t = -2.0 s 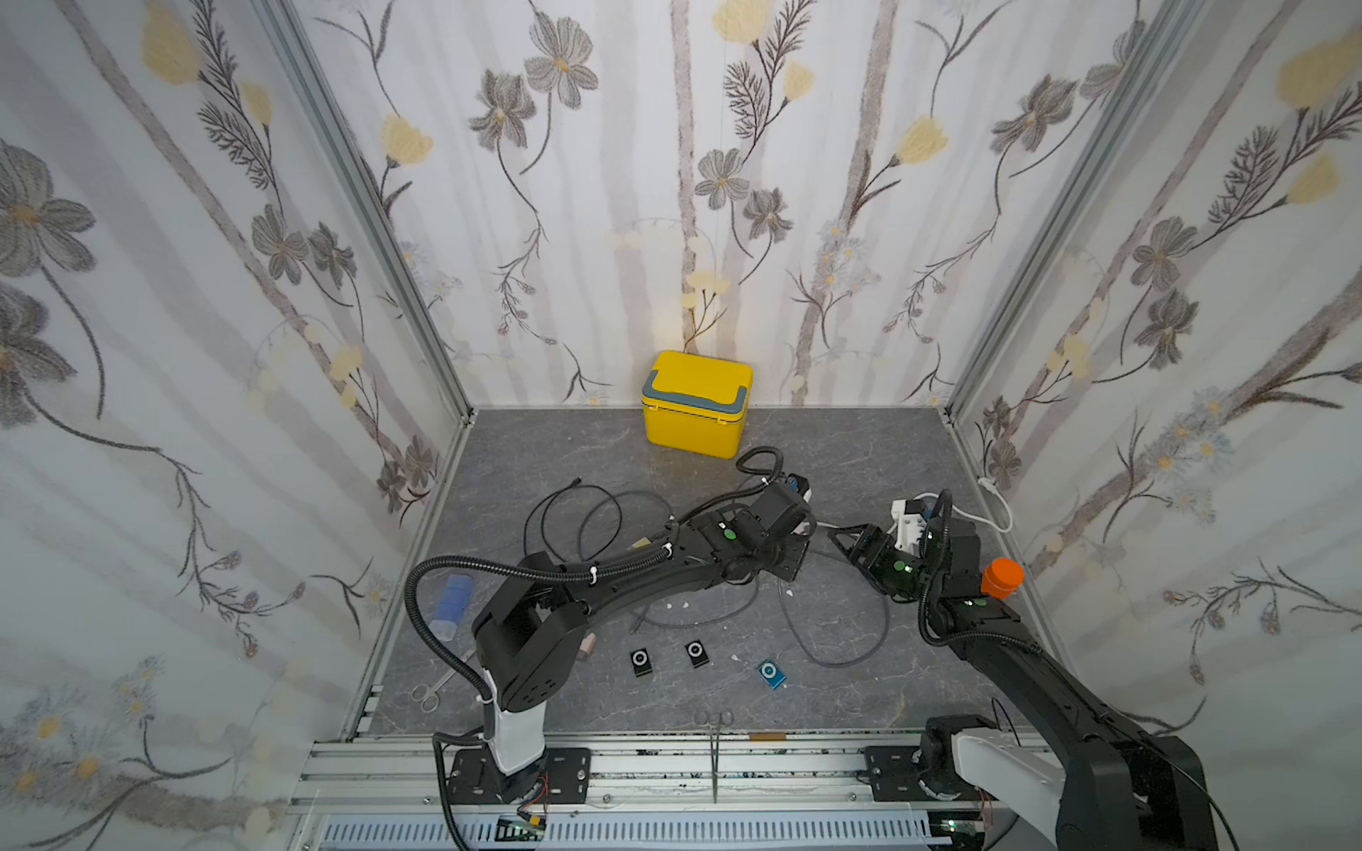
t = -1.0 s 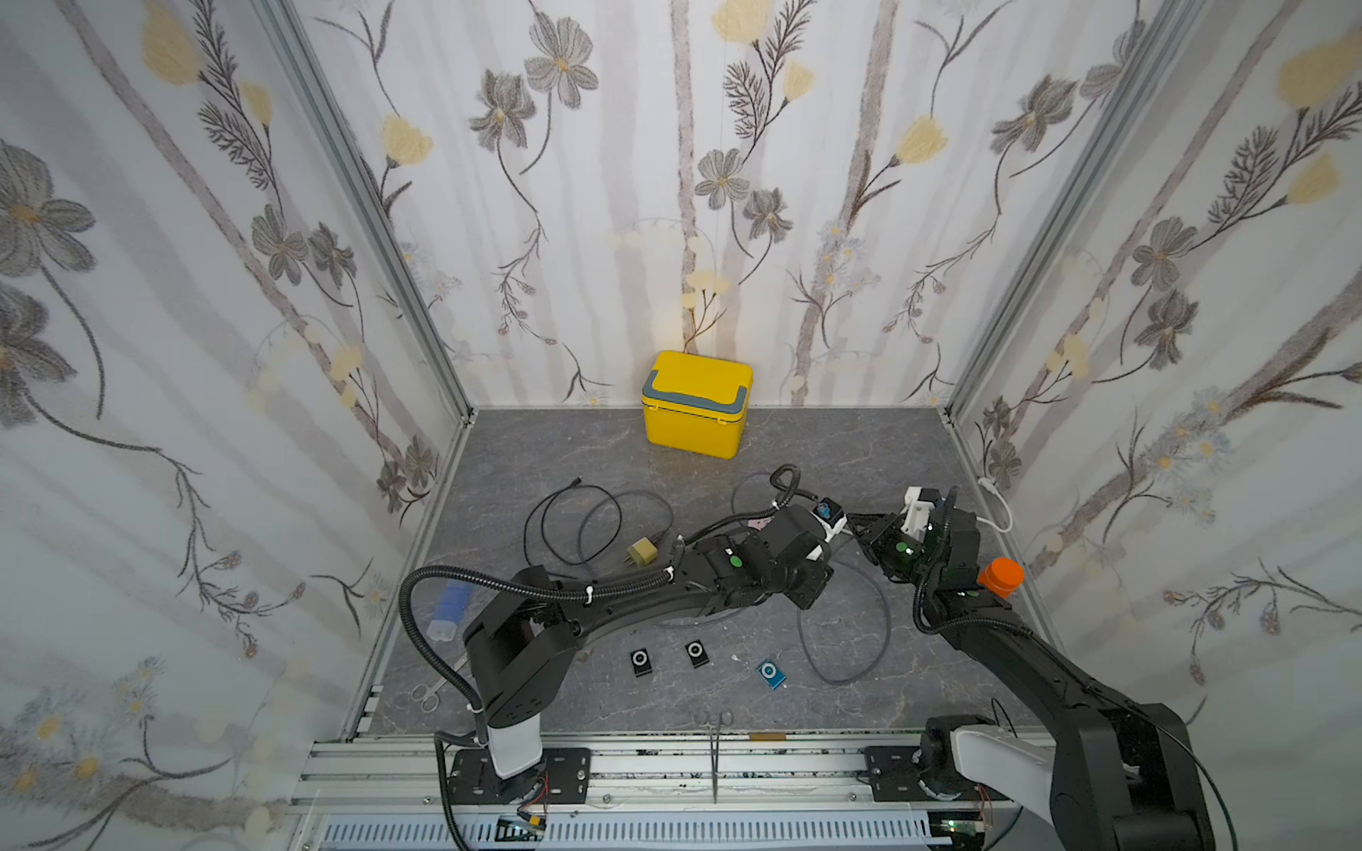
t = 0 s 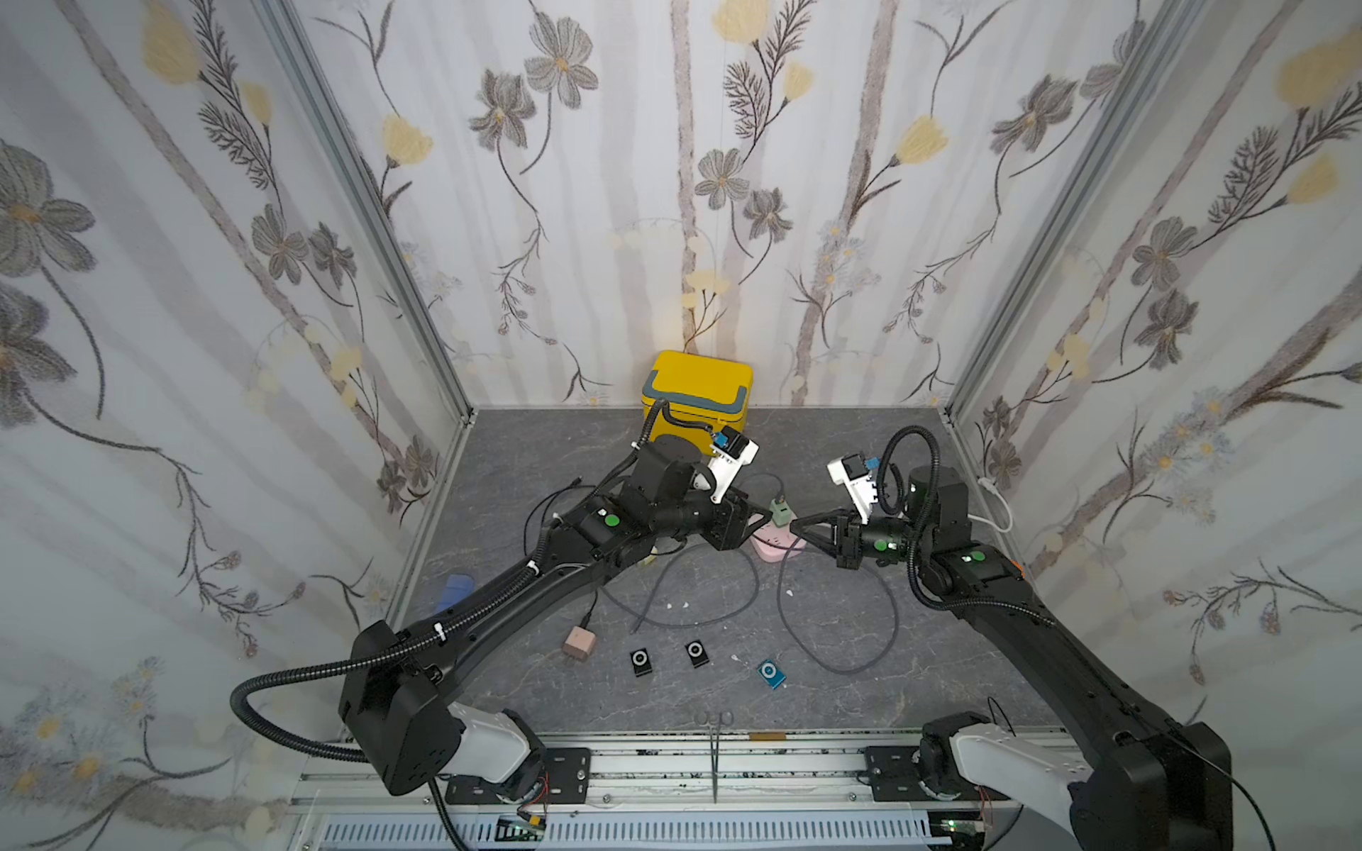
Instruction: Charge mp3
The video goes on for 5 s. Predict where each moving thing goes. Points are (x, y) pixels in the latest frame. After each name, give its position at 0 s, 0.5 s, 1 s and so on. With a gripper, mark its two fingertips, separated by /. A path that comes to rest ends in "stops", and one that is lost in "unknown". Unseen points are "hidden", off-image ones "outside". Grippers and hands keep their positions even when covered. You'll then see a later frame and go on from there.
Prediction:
robot's left gripper: (747, 498)/(770, 515) (765, 506)/(780, 528) (769, 526)/(778, 549) (789, 528)/(793, 551) (806, 536)/(808, 553) (812, 548)/(812, 555) (800, 535)/(801, 540) (767, 488)/(770, 491) (745, 467)/(749, 468) stops
robot's right gripper: (792, 527)/(793, 526) (779, 559)/(780, 557) (772, 565)/(773, 563) (757, 574)/(757, 570) (750, 576)/(751, 572) (757, 572)/(758, 567) (759, 569)/(763, 551) (762, 581)/(775, 540) (757, 533)/(779, 513) (730, 520)/(749, 504) (735, 509)/(736, 508)

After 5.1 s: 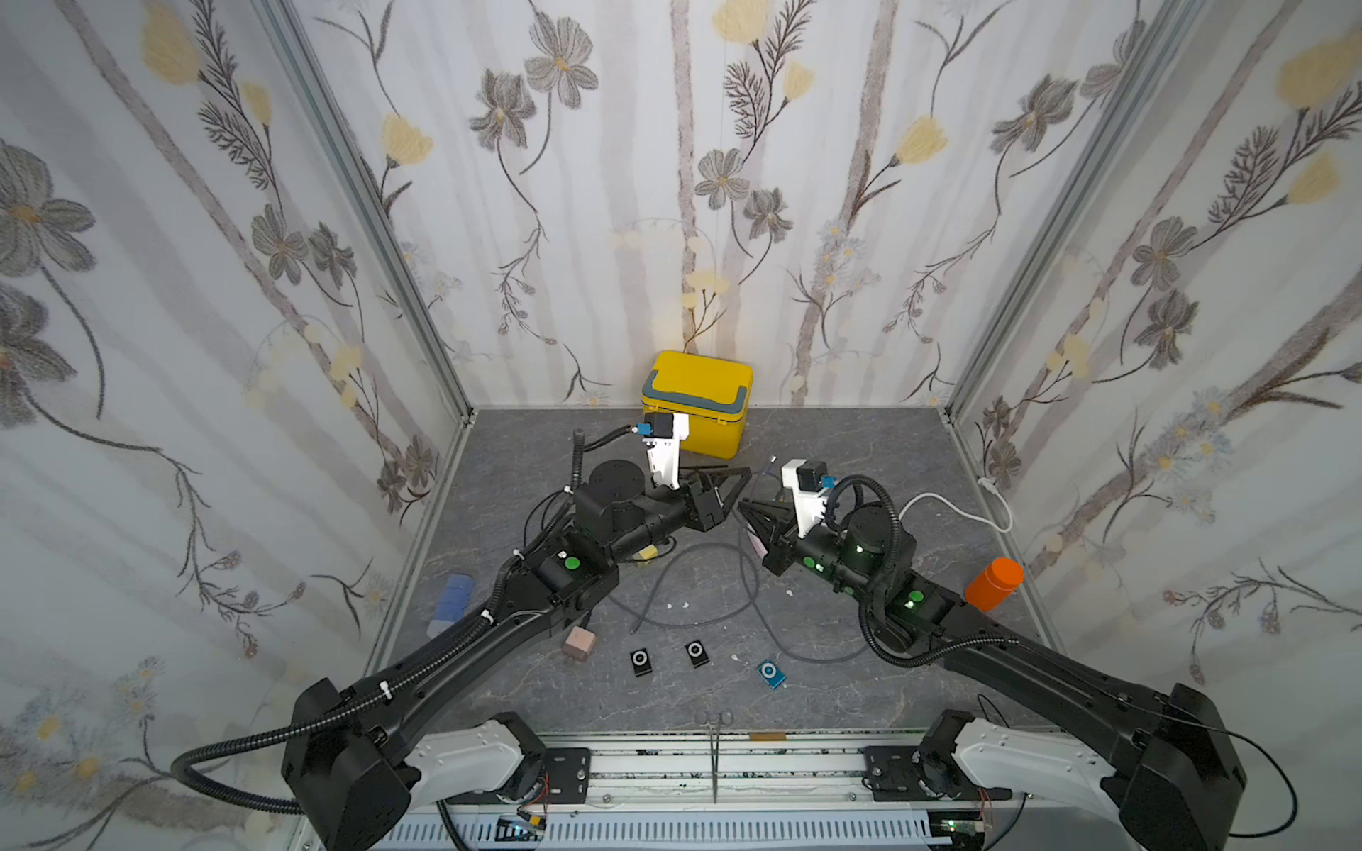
grey charging cable: (802, 587) (806, 590) (809, 592) (808, 596) (807, 598) (808, 594) (816, 577) (821, 569) stops
robot's left gripper: (725, 467)/(746, 469) (699, 443)/(718, 464) (717, 472)/(722, 497) (735, 513)/(733, 540) (735, 526)/(735, 538) (729, 537)/(729, 541) (744, 445)/(747, 447) (767, 437)/(771, 437) (758, 437)/(761, 437) (749, 435)/(752, 435) (758, 446)/(762, 446)
robot's right gripper: (740, 505)/(741, 504) (746, 530)/(747, 529) (743, 560)/(742, 559) (736, 572)/(736, 570) (733, 580)/(732, 579) (737, 591)/(734, 563) (797, 521)/(823, 488) (784, 501)/(801, 486) (785, 470)/(795, 464) (797, 462)/(806, 462) (782, 466)/(783, 470)

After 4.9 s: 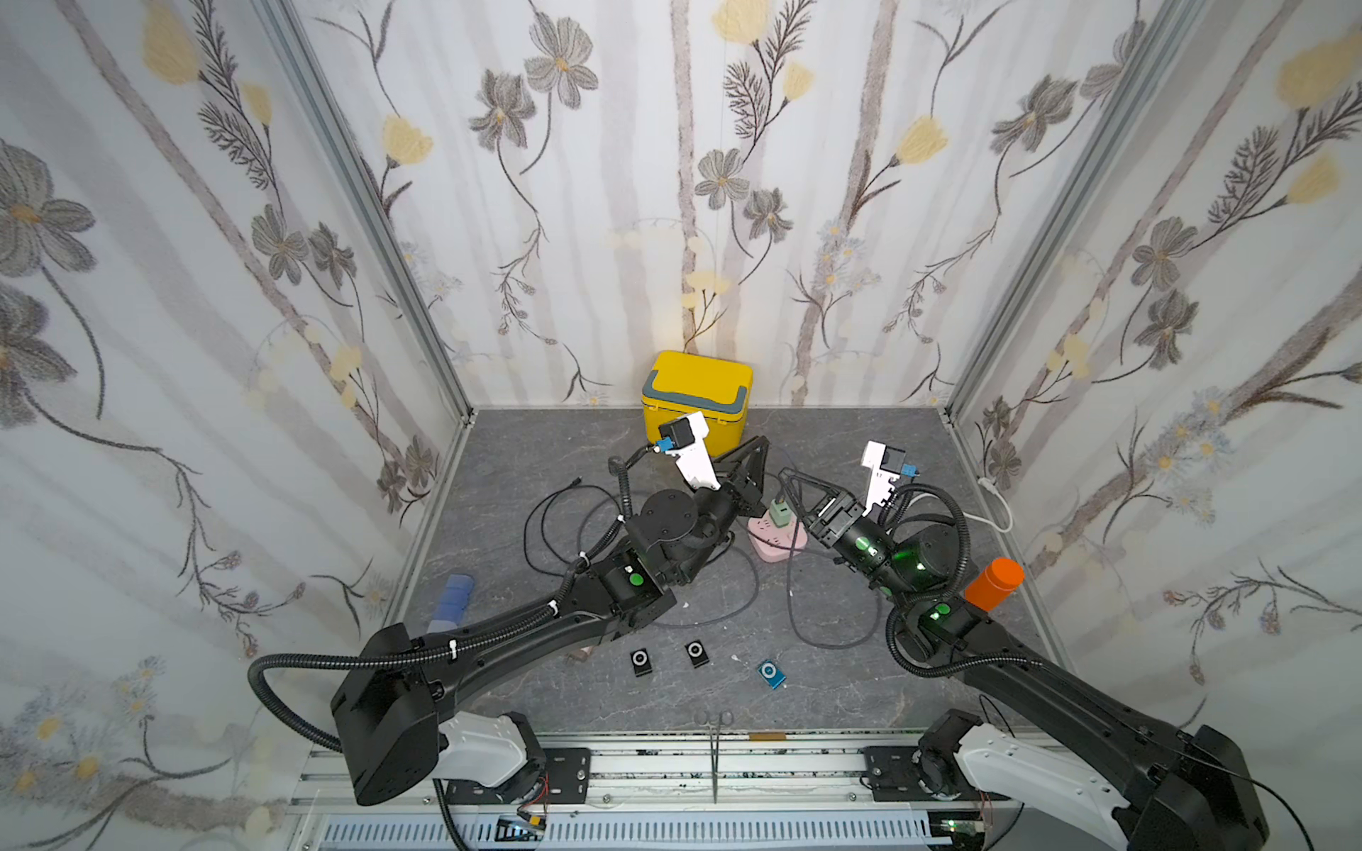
grey charging cable: (821, 568) (824, 564) (840, 565) (845, 563) (849, 563) (851, 560) (849, 564) (849, 564) (849, 564) (848, 567) (843, 575)
robot's left gripper: (758, 439)/(762, 439) (762, 452)/(765, 452) (771, 451)/(774, 451) (778, 447)/(781, 447) (761, 443)/(778, 443) (721, 499)/(745, 523) (735, 505)/(750, 530) (742, 509)/(750, 524) (746, 512)/(753, 524) (745, 518)/(748, 524) (747, 530)/(749, 536)
robot's right gripper: (782, 472)/(784, 474) (784, 454)/(782, 458) (786, 455)/(784, 456) (790, 454)/(790, 455) (792, 472)/(792, 471) (787, 484)/(787, 484) (764, 508)/(764, 508) (761, 513)/(761, 513) (761, 514)/(762, 514) (760, 522)/(763, 521) (750, 531)/(754, 529)

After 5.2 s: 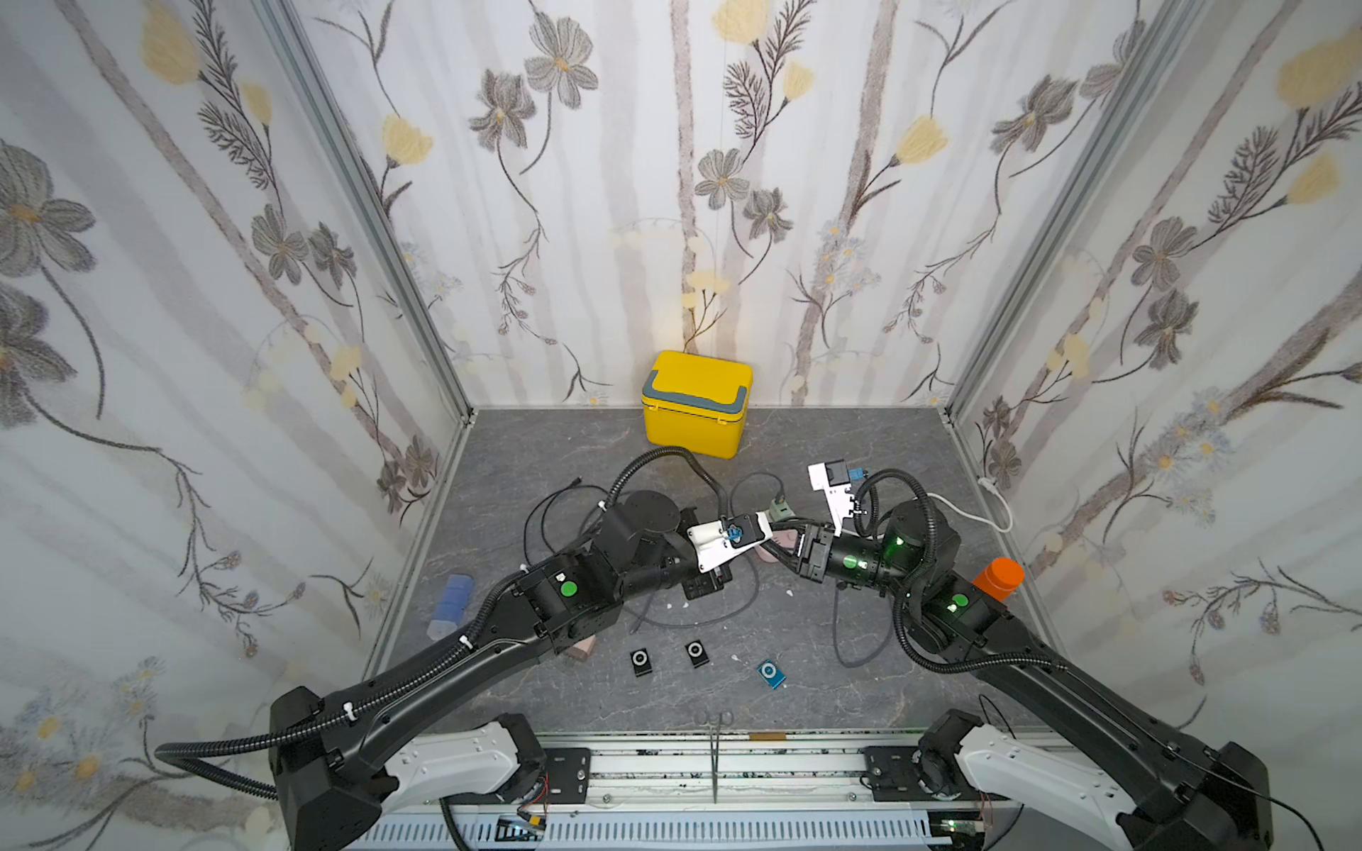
robot's left gripper: (748, 535)/(750, 541) (739, 520)/(753, 555) (716, 557)/(741, 579) (736, 661)/(776, 666) (757, 678)/(798, 667) (767, 686)/(804, 673) (755, 668)/(786, 663) (769, 666)/(792, 666) (774, 666)/(798, 669) stops
robot's right gripper: (751, 531)/(754, 530) (754, 532)/(754, 532) (815, 509)/(816, 509) (840, 513)/(841, 513) (843, 510)/(844, 510) (844, 509)/(845, 509) (849, 507)/(850, 508) stops

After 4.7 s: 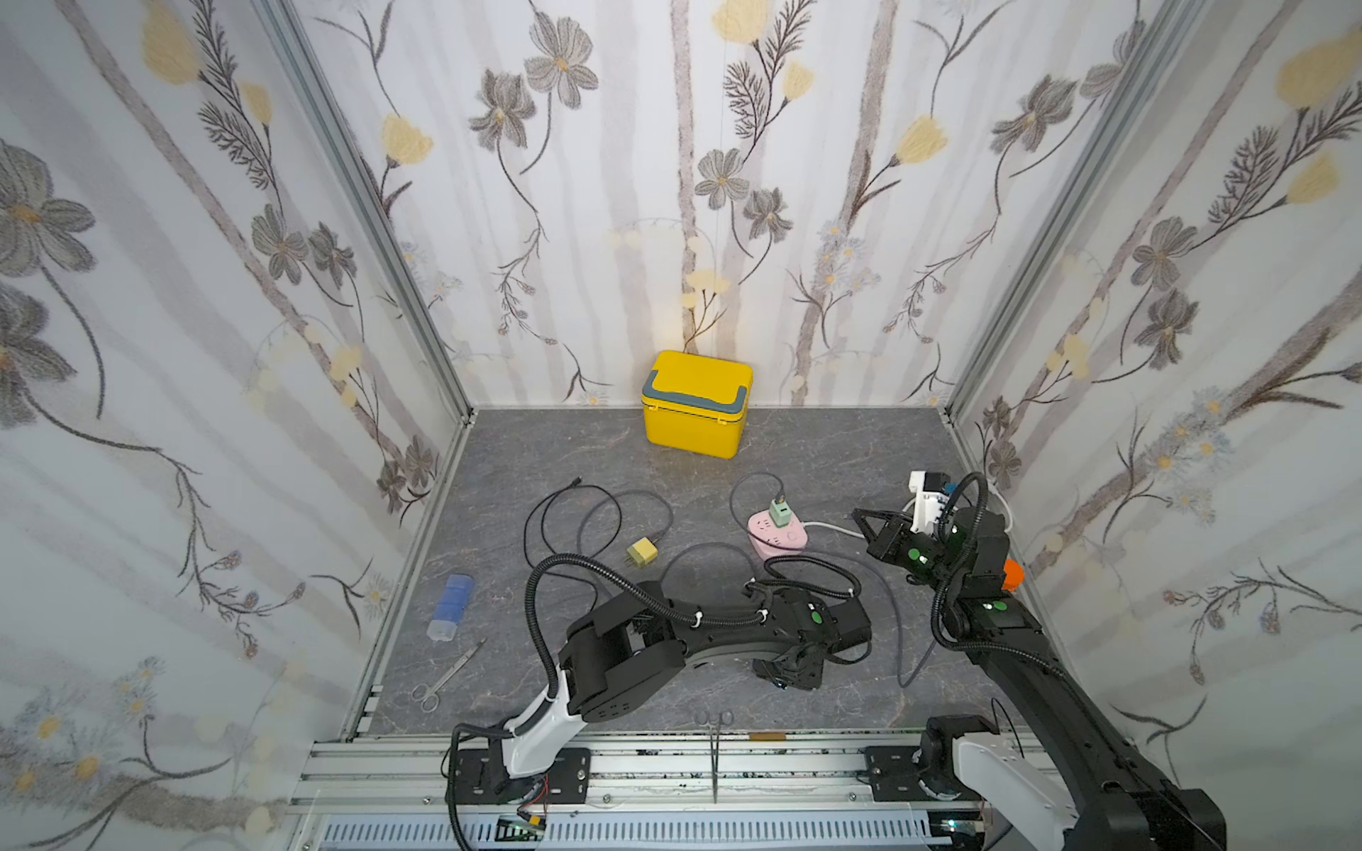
robot's left gripper: (771, 673)/(795, 679) (770, 673)/(790, 679) (775, 671)/(787, 674) (768, 565)/(784, 563) (736, 544)/(749, 541) stops
robot's right gripper: (856, 513)/(857, 513) (857, 512)/(857, 512) (856, 516)/(857, 516) (854, 542)/(855, 542) (801, 555)/(802, 555) (772, 548)/(773, 547) (761, 547)/(761, 546) stops

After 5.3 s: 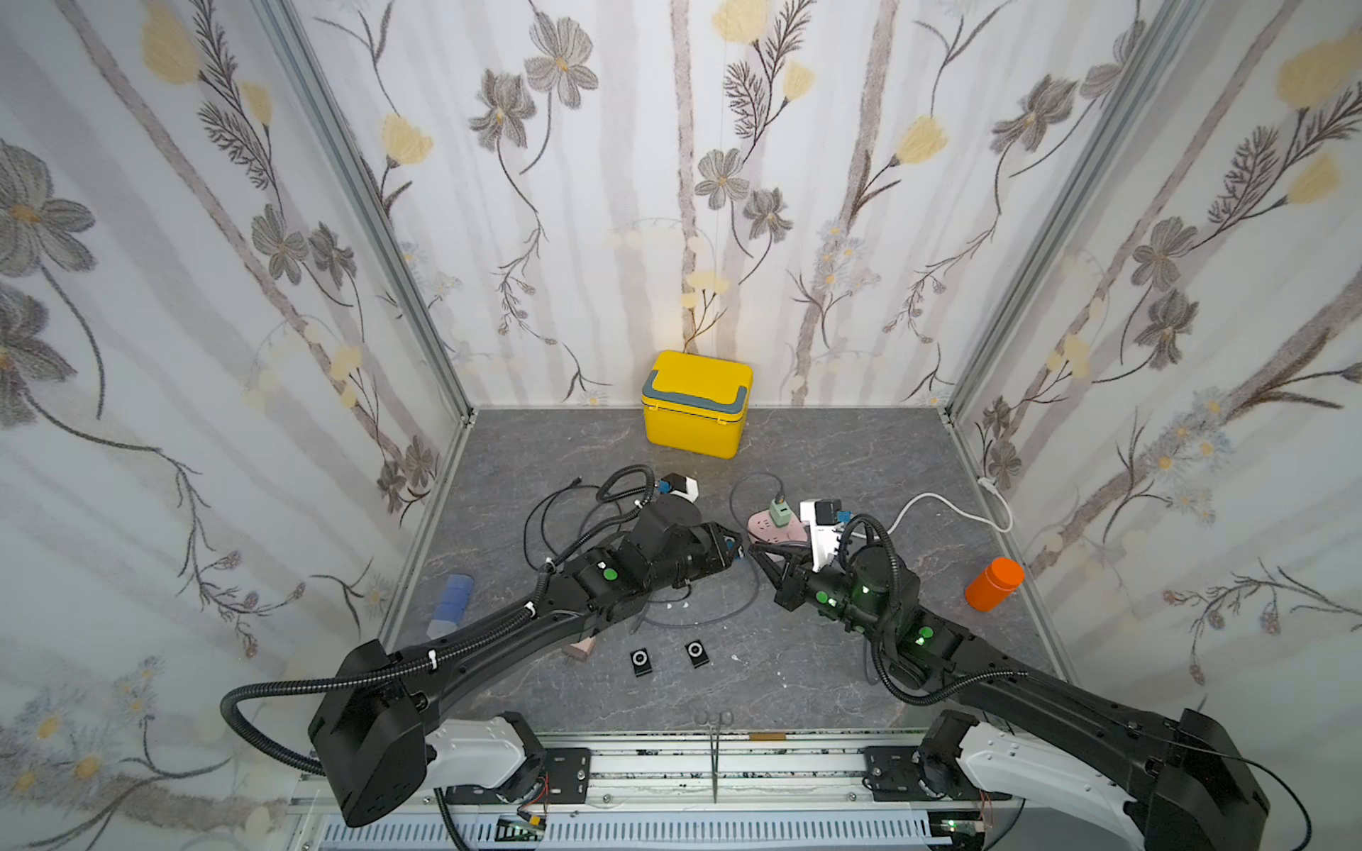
blue mp3 player: (730, 545) (728, 543) (725, 543) (723, 545) (738, 537) (753, 525) hidden hidden hidden hidden hidden
grey charging cable: (838, 579) (836, 579) (835, 579) (834, 579) (835, 581) (844, 585) (863, 591) (871, 591) (878, 591) (875, 595) (858, 602)
robot's left gripper: (728, 543)/(740, 539) (725, 541)/(738, 536) (724, 540)/(736, 535) (719, 546)/(732, 542) (742, 530)/(754, 527) (742, 518)/(757, 515) (798, 522)/(813, 523) (824, 541)/(838, 545) (834, 543)/(847, 546) (823, 529)/(846, 534) (815, 515)/(848, 523)
robot's right gripper: (753, 548)/(754, 548) (750, 546)/(751, 546) (747, 545)/(748, 545) (735, 554)/(736, 554) (741, 568)/(749, 564) (752, 556)/(772, 544) (856, 462)/(884, 462) (893, 454)/(917, 465) (888, 457)/(909, 468) stops

